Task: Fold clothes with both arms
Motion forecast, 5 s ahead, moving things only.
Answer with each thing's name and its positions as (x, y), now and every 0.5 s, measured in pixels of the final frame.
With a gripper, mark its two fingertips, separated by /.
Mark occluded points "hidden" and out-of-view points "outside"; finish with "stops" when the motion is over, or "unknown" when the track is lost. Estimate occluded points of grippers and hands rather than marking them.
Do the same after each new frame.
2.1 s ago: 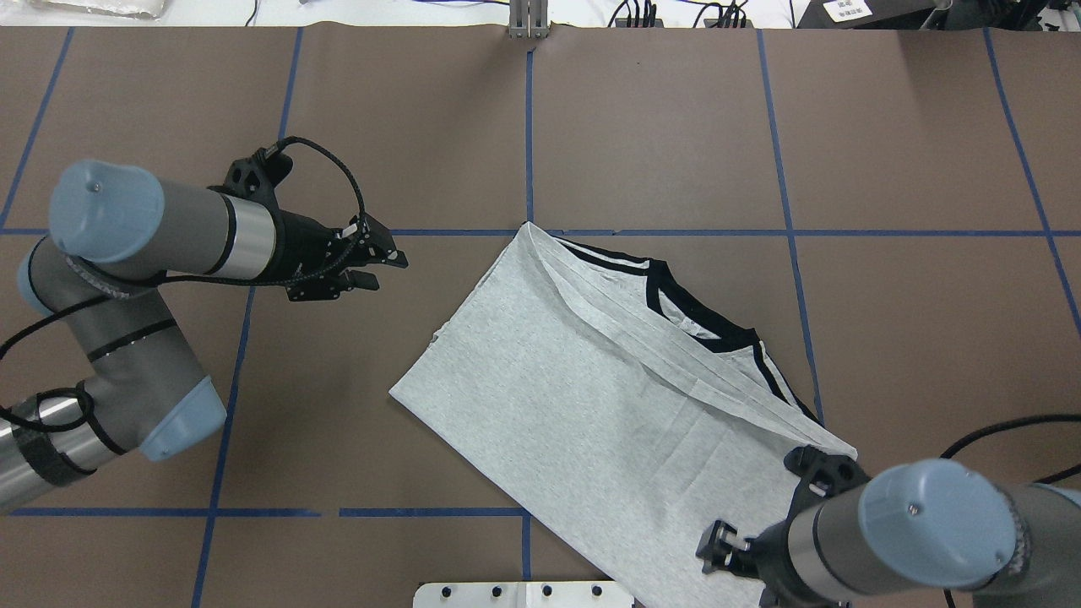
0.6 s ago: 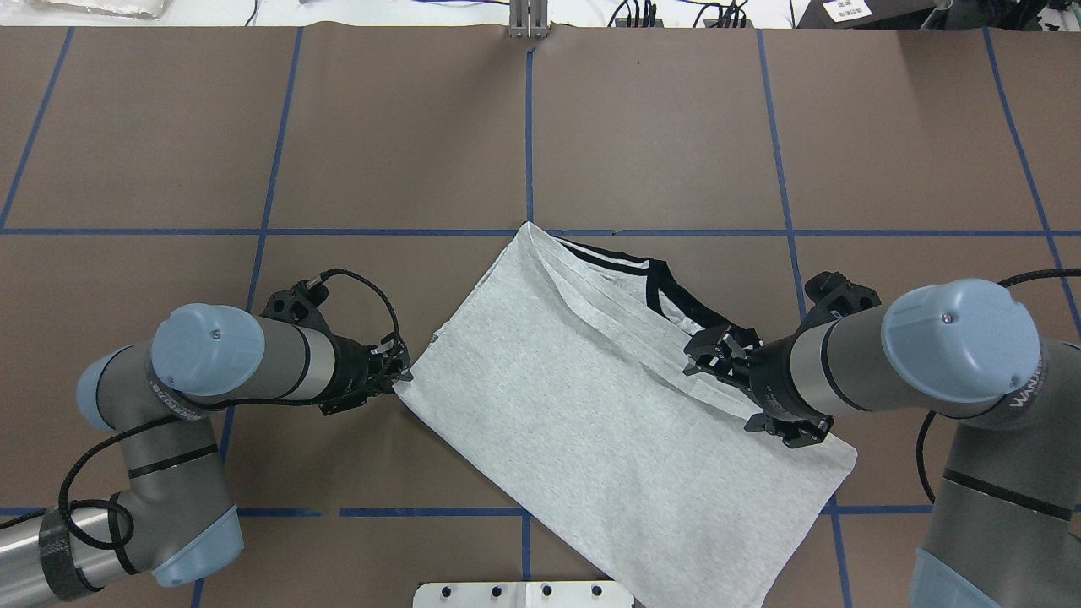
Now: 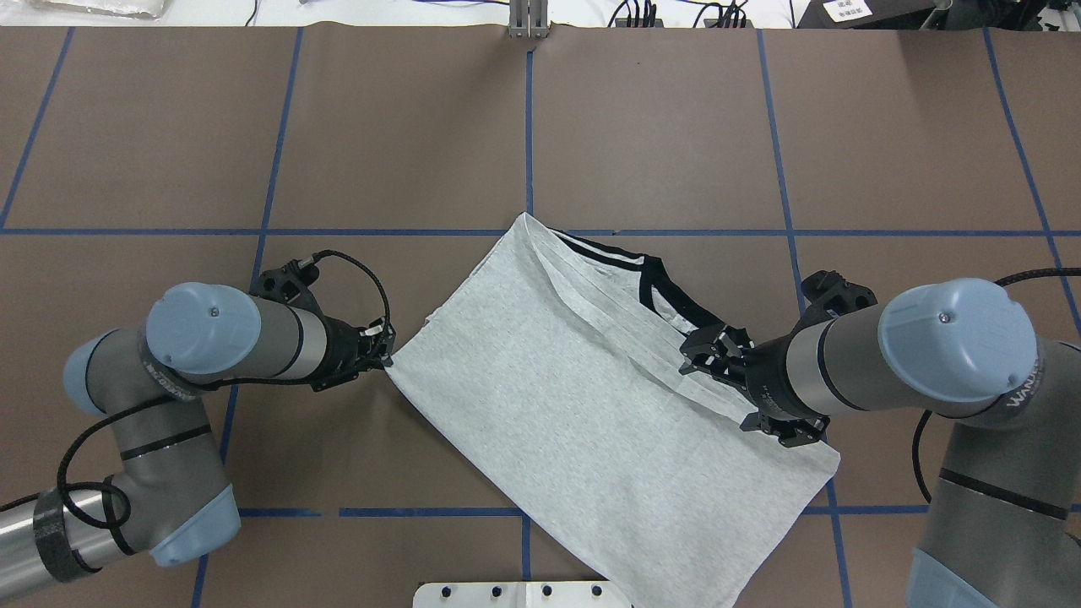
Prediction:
grey shirt with black trim: (606, 404) (573, 363) (535, 318) (529, 294) stops
robot's left gripper: (388, 361)/(389, 360) (387, 248)/(388, 247) (417, 145)/(418, 144) (432, 107)/(436, 105) (402, 117)/(437, 97) (365, 139)/(399, 118) (358, 142)/(393, 121) (354, 144)/(389, 123) (353, 144)/(388, 122) (353, 143)/(388, 121) (344, 148)/(379, 127)
robot's right gripper: (686, 369)/(741, 420) (684, 369)/(740, 419) (673, 366)/(729, 417) (667, 359)/(722, 410) (637, 347)/(691, 394) (603, 370)/(669, 388) (594, 390)/(658, 382) (607, 401)/(668, 384) (659, 371)/(718, 348) (660, 337)/(719, 314) (595, 298)/(654, 278)

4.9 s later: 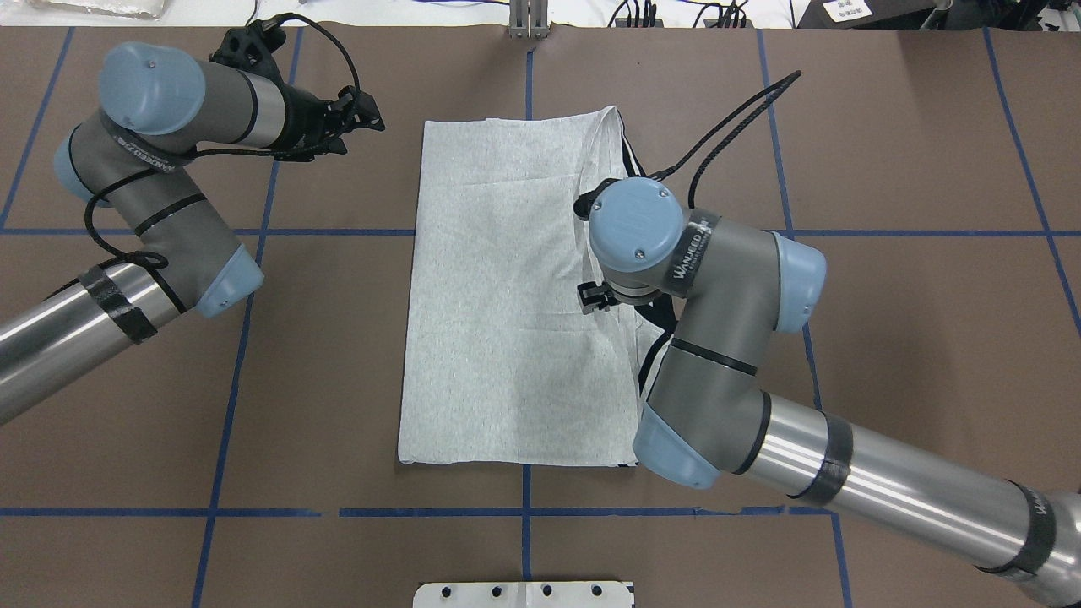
robot's right gripper: (608, 304)/(668, 283) (583, 274)/(640, 256) (630, 242)/(686, 223) (636, 242)/(696, 228) (586, 287)/(647, 305) (570, 345)/(620, 387) (587, 389)/(636, 434) (590, 404)/(639, 450) (589, 417)/(638, 462) (591, 424)/(637, 466) (597, 429)/(637, 466)

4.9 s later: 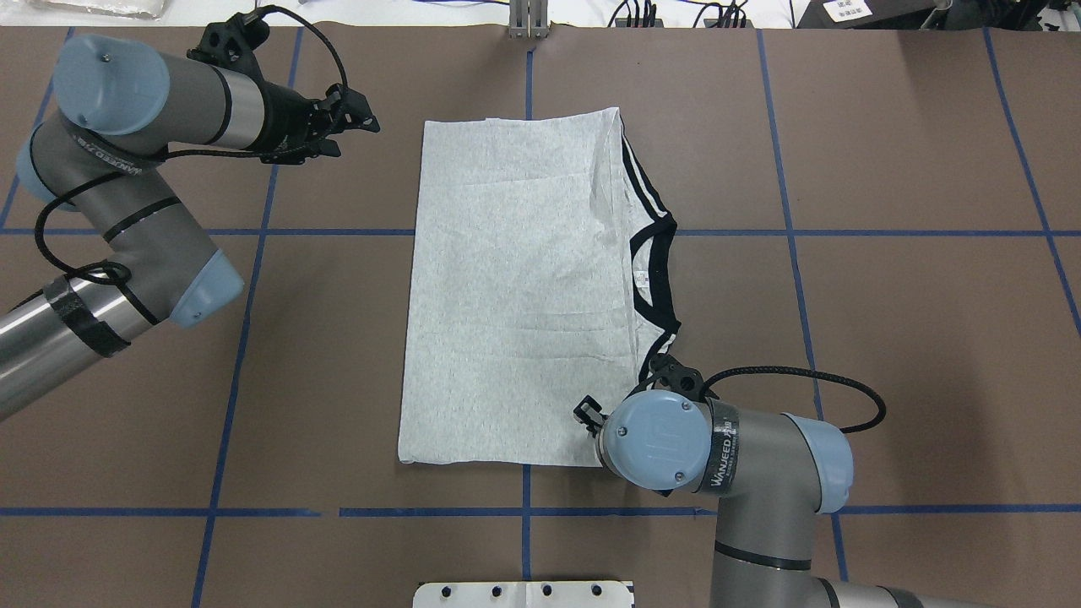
grey shirt with black trim: (529, 292) (531, 297) (534, 302) (537, 307) stops
robot's left gripper: (341, 149)/(377, 126) (341, 149)/(378, 126) (336, 154)/(372, 130) (351, 254)/(383, 220) (382, 391)/(413, 355) (395, 466)/(426, 433) (403, 490)/(432, 461) (408, 495)/(432, 470) (415, 494)/(434, 475) (419, 492)/(431, 479) (426, 481)/(427, 480)
robot's right gripper: (596, 428)/(637, 466) (608, 442)/(623, 456) (611, 446)/(618, 453) (622, 448)/(629, 455) stops

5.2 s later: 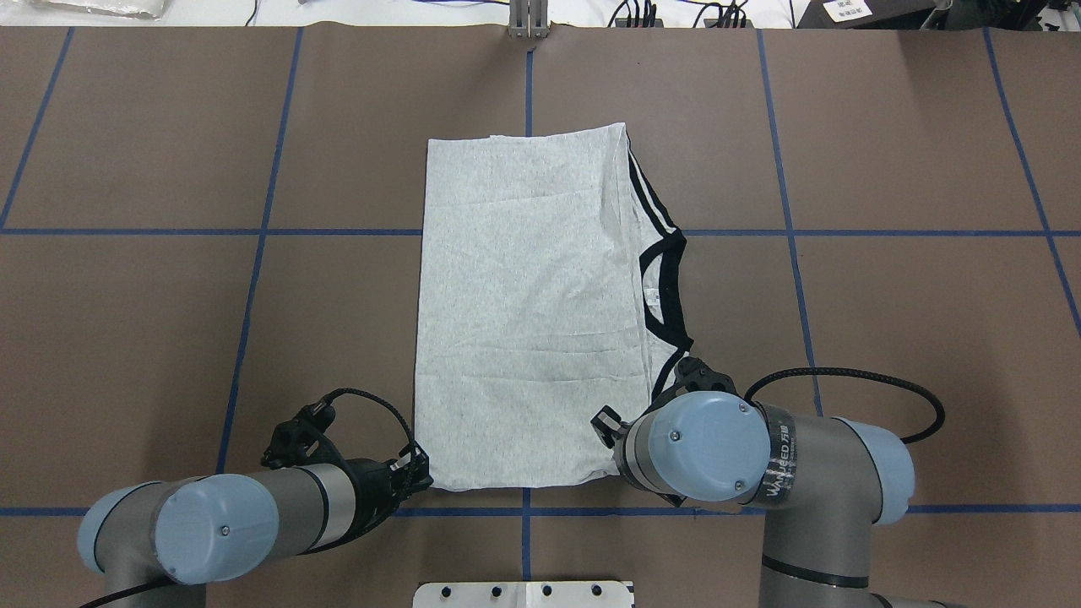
grey shirt with black trim: (540, 311) (537, 309) (534, 307) (531, 306) (532, 292) (531, 279) (529, 266) (530, 251) stops
robot's left gripper: (427, 480)/(429, 478) (424, 503)/(425, 501) (425, 525)/(426, 524) (417, 419)/(418, 418) (424, 321)/(425, 320) (419, 258)/(420, 256) (415, 210)/(416, 209) (380, 159)/(398, 145) (363, 152)/(392, 130) (310, 164)/(344, 154) (179, 189)/(218, 195)
robot's right gripper: (620, 454)/(628, 462) (625, 476)/(633, 483) (626, 491)/(632, 501) (620, 386)/(624, 396) (617, 292)/(620, 302) (594, 236)/(597, 245) (584, 203)/(587, 212) (596, 145)/(608, 169) (657, 99)/(693, 145) (747, 128)/(795, 161) (921, 170)/(978, 185)

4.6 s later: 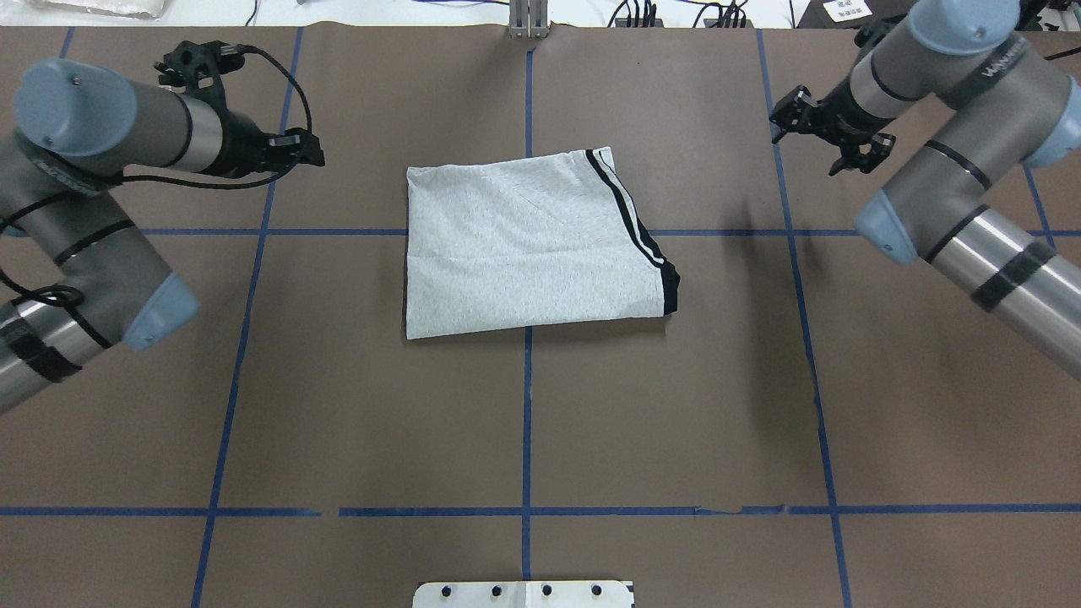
robot's left gripper: (282, 168)/(318, 162) (138, 195)/(179, 206) outside outside outside outside outside outside outside outside outside
robot's right gripper: (779, 141)/(831, 169) (969, 179)/(1026, 192) (1054, 232)/outside outside outside outside outside outside stops

